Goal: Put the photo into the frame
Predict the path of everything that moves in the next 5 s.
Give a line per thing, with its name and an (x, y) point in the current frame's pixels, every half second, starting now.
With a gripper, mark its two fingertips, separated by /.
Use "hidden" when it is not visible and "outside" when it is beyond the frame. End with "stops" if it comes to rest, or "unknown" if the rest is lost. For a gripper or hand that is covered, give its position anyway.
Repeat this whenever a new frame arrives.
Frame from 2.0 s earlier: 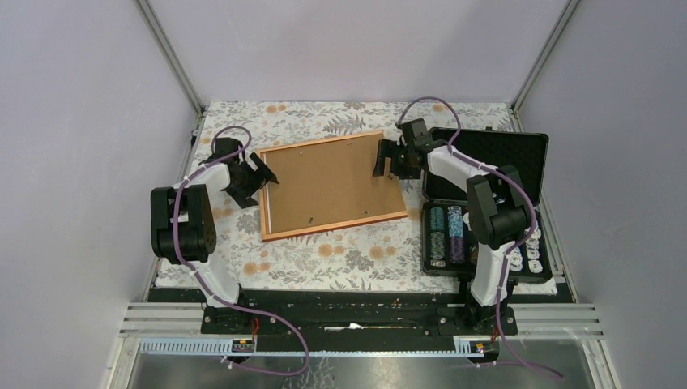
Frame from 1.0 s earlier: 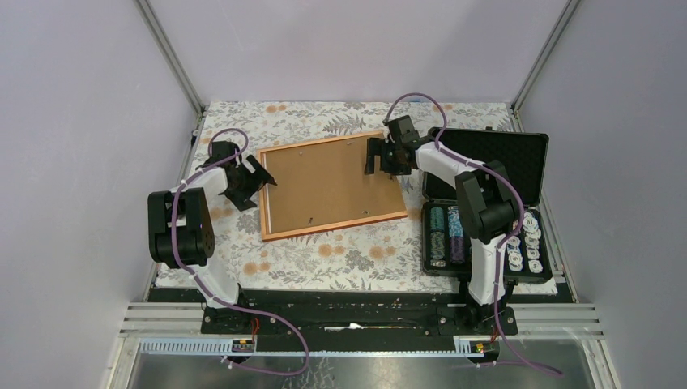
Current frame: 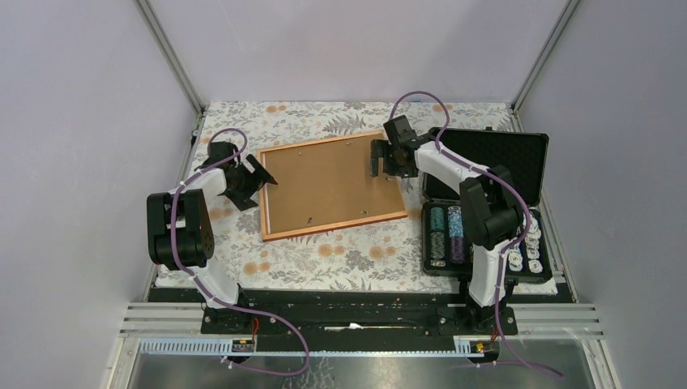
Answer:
robot's left gripper: (257, 203)/(276, 183) (257, 203)/(275, 183) (257, 202)/(275, 182) (258, 203)/(276, 183) (252, 194)/(271, 174) (254, 192)/(273, 173) (255, 192)/(274, 173) (255, 192)/(273, 172) (256, 193)/(274, 173) (255, 193)/(274, 173) (244, 184)/(267, 166)
robot's right gripper: (374, 174)/(401, 175) (372, 178)/(399, 179) (370, 177)/(395, 180) (361, 177)/(384, 181) (368, 179)/(394, 178) (379, 176)/(399, 174) (382, 177)/(397, 176) (385, 180)/(401, 178) (390, 177)/(396, 176) (386, 176)/(396, 176) (379, 178)/(401, 178)

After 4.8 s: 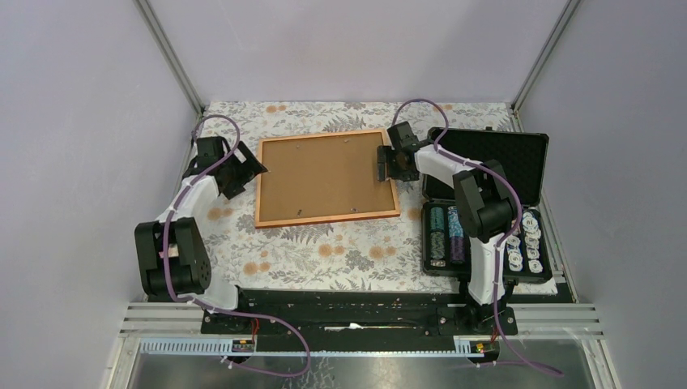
robot's left gripper: (245, 188)/(266, 170) (249, 176)/(272, 163) (252, 182)/(273, 170) (252, 182)/(271, 169) (253, 182)/(271, 170) (257, 176)/(262, 173) (256, 182)/(261, 179) (249, 178)/(264, 167) (251, 169)/(275, 154) (272, 148)/(297, 137) (278, 138)/(303, 129)
robot's right gripper: (381, 179)/(403, 179) (378, 177)/(399, 177) (377, 178)/(399, 177) (376, 179)/(398, 179) (375, 179)/(396, 178) (375, 178)/(396, 178) (374, 178)/(396, 178) (374, 178)/(396, 178) (376, 178)/(402, 177) (364, 181)/(392, 188) (349, 200)/(365, 215)

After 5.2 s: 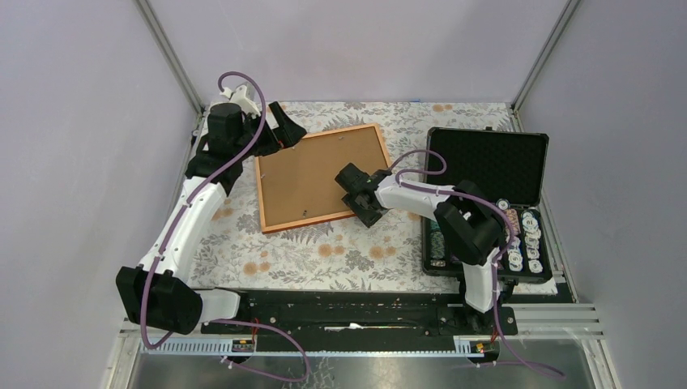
wooden picture frame with brown backing: (325, 176) (323, 176) (304, 204) (314, 212) (315, 212) (315, 212) (314, 211) (312, 209) (312, 208) (314, 207) (319, 200)
robot's right gripper: (351, 205)/(365, 220) (356, 210)/(358, 212) (367, 204)/(367, 204) (368, 194)/(379, 194) (360, 182)/(376, 184) (365, 186)/(380, 189) (365, 188)/(381, 191) (372, 187)/(373, 187) (365, 188)/(386, 188) (359, 217)/(371, 216) (368, 197)/(374, 196)

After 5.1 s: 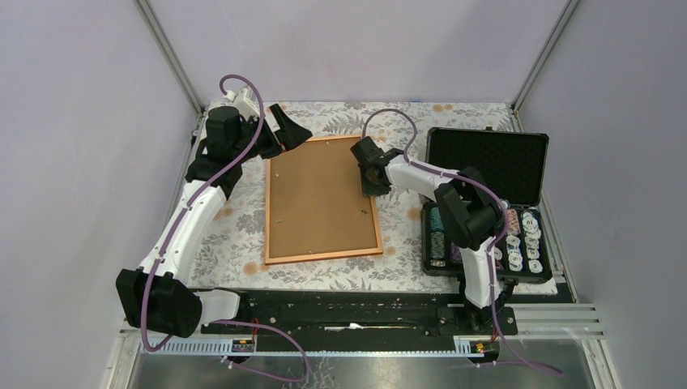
robot's left gripper: (288, 141)/(310, 132) (288, 141)/(310, 132) (288, 141)/(310, 132) (289, 142)/(310, 133) (289, 142)/(310, 133) (289, 142)/(310, 133) (289, 142)/(310, 133) (289, 142)/(310, 133) (283, 152)/(304, 139) (264, 153)/(285, 138) (261, 150)/(281, 137)
robot's right gripper: (369, 195)/(377, 194) (364, 207)/(385, 204) (362, 213)/(381, 210) (364, 210)/(375, 208) (369, 207)/(369, 207) (360, 209)/(380, 206) (369, 221)/(378, 218) (387, 203)/(387, 203) (384, 184)/(396, 173) (357, 223)/(383, 225) (356, 228)/(380, 236)

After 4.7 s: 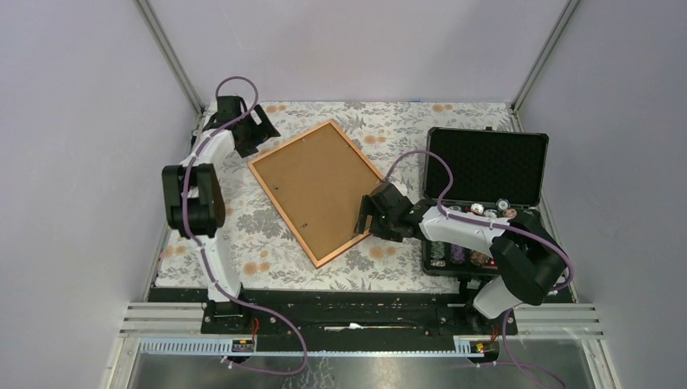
wooden picture frame with brown backing: (325, 192) (329, 191) (333, 190) (331, 193) (320, 202) (320, 202) (319, 202) (315, 198) (311, 196) (315, 202) (319, 208)
robot's left gripper: (258, 150)/(279, 134) (265, 153)/(285, 140) (260, 207)/(277, 188) (286, 248)/(301, 227) (272, 256)/(288, 232) (257, 173)/(283, 158) (273, 172)/(296, 161) (286, 207)/(306, 193) (259, 162)/(278, 144) (264, 177)/(282, 160) (268, 203)/(279, 193)
robot's right gripper: (356, 229)/(381, 235) (355, 218)/(379, 227) (374, 183)/(400, 184) (357, 156)/(381, 150) (331, 174)/(358, 169) (361, 202)/(386, 208) (369, 201)/(390, 208) (362, 190)/(382, 195) (369, 184)/(386, 188) stops

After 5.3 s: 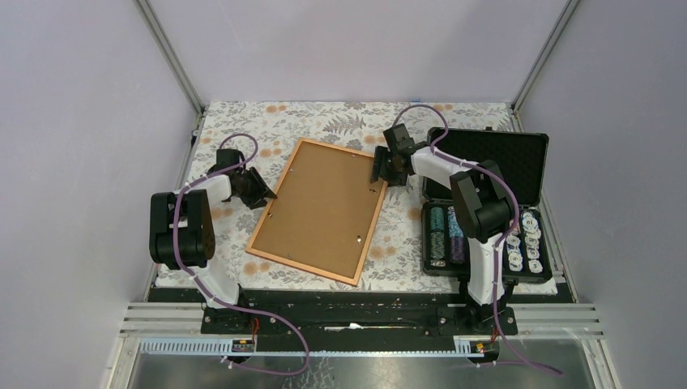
robot's right gripper: (371, 181)/(388, 184) (371, 187)/(388, 190) (374, 183)/(391, 190) (378, 184)/(393, 189) (378, 188)/(388, 190) (378, 188)/(389, 189) (374, 193)/(388, 194) (377, 192)/(388, 194) (380, 193)/(388, 193) (381, 193)/(388, 193) (373, 192)/(394, 190)

